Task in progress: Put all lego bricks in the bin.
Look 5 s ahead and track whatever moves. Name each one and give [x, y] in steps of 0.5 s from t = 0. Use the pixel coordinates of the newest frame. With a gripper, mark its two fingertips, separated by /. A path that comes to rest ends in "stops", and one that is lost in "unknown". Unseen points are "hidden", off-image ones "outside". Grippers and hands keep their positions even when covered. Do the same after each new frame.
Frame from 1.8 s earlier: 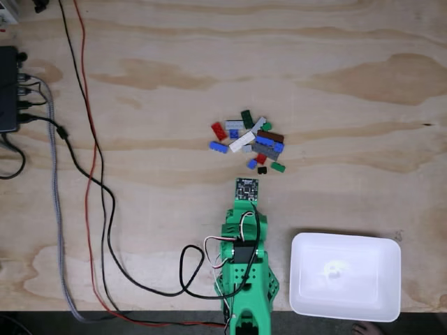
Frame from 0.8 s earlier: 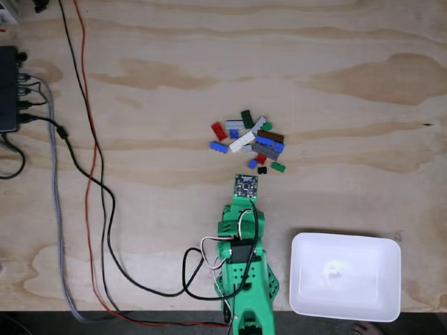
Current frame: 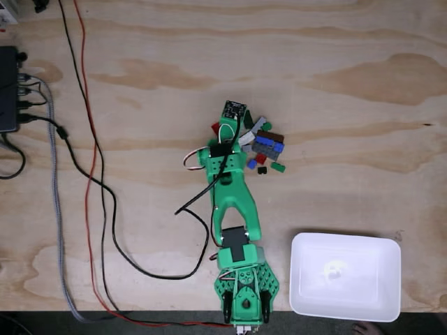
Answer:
white plastic bin: [345, 277] [345, 277] [345, 277] [345, 277] [346, 279] [347, 286] stops
gripper: [229, 159]/[212, 153] [228, 147]/[214, 142] [225, 145]/[214, 141] [289, 211]/[280, 202] [356, 252]/[352, 240] [348, 263]/[342, 237] [348, 199]/[341, 177] [244, 160]/[232, 155] [262, 171]/[252, 166] [264, 165]/[256, 161] [262, 162]/[258, 160]

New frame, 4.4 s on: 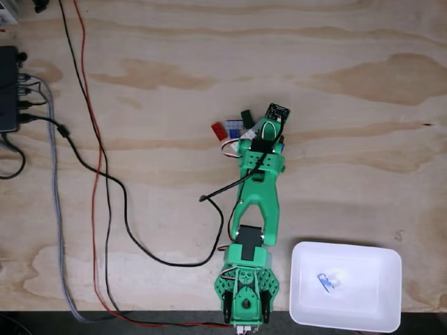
small black brick: hidden hidden [262, 174] [262, 174] [262, 174] [262, 174] hidden hidden hidden hidden [314, 175]
gripper: [264, 166]/[256, 163] [262, 161]/[258, 160] [267, 159]/[263, 156] [361, 242]/[360, 237] [367, 289]/[364, 274] [319, 173]/[309, 154] [271, 172]/[261, 163] [269, 174]/[261, 167] [264, 174]/[256, 168] [273, 176]/[271, 174] [339, 192]/[337, 189]

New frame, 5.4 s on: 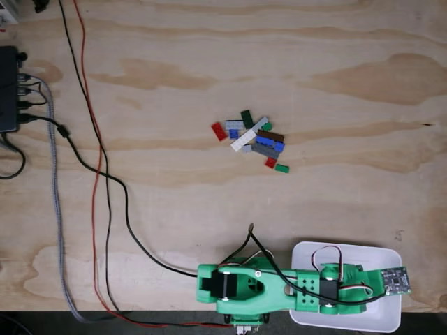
small red brick: [270, 163] [270, 163] hidden hidden hidden hidden hidden hidden hidden [342, 267] [342, 267]
gripper: [372, 287]/[372, 284] [353, 246]/[345, 216] [271, 168]/[256, 160] [283, 163]/[269, 158] [282, 164]/[268, 159] [280, 161]/[276, 160] [273, 167]/[269, 164] [329, 198]/[326, 194] [377, 277]/[375, 268] [313, 168]/[294, 148] [297, 176]/[275, 167]

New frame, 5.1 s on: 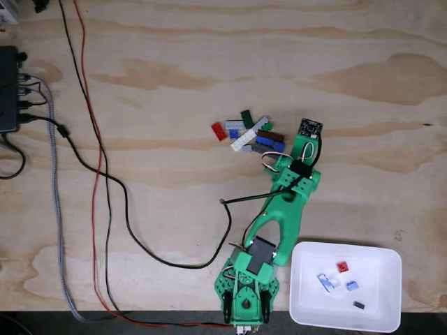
gripper: [299, 177]/[278, 168] [299, 169]/[290, 166] [294, 168]/[288, 163] [367, 252]/[364, 243] [367, 289]/[364, 268] [305, 172]/[281, 153] [291, 158]/[266, 144] [283, 155]/[261, 146] [283, 156]/[262, 147] [284, 154]/[268, 148] [283, 158]/[266, 150]

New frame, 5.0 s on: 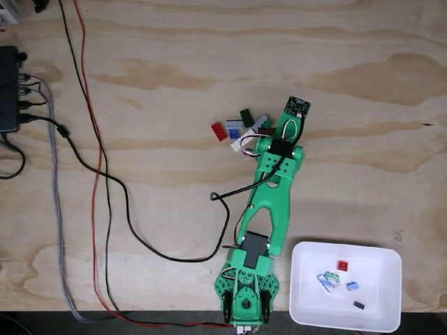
long dark gray brick: hidden hidden hidden hidden [282, 158] hidden hidden hidden hidden hidden [318, 258]
small light gray brick: [248, 153] [247, 155] [237, 170] stops
narrow light gray brick: [260, 123] [260, 123] [259, 121] [257, 112] stops
small green brick: [267, 124] [268, 123] [268, 120] [270, 107] stops
long brown brick: [271, 132] hidden [271, 129] [274, 122] stops
gripper: [283, 158]/[268, 151] [283, 161]/[260, 152] [289, 156]/[271, 146] [289, 156]/[287, 155] [305, 185]/[299, 163] [300, 177]/[304, 158] [280, 167]/[281, 162] [300, 175]/[299, 170] [331, 244]/[328, 240] [341, 266]/[328, 243] [287, 170]/[266, 154]

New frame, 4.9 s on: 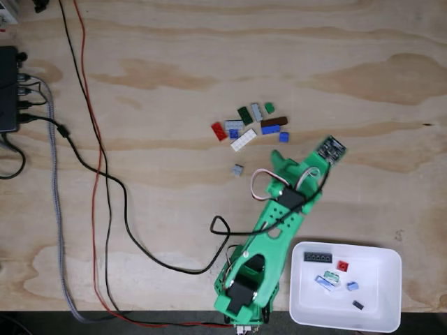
small light gray brick: [237, 170] hidden hidden hidden hidden hidden [374, 270] [374, 270] [374, 270] hidden hidden
gripper: [305, 173]/[284, 153] [255, 174]/[234, 164] [248, 170]/[238, 166] [288, 166]/[285, 162] [373, 279]/[372, 274] [368, 251]/[357, 213] [312, 165]/[289, 152] [298, 141]/[281, 135] [293, 140]/[289, 138] [348, 220]/[346, 216] [375, 288]/[371, 272]

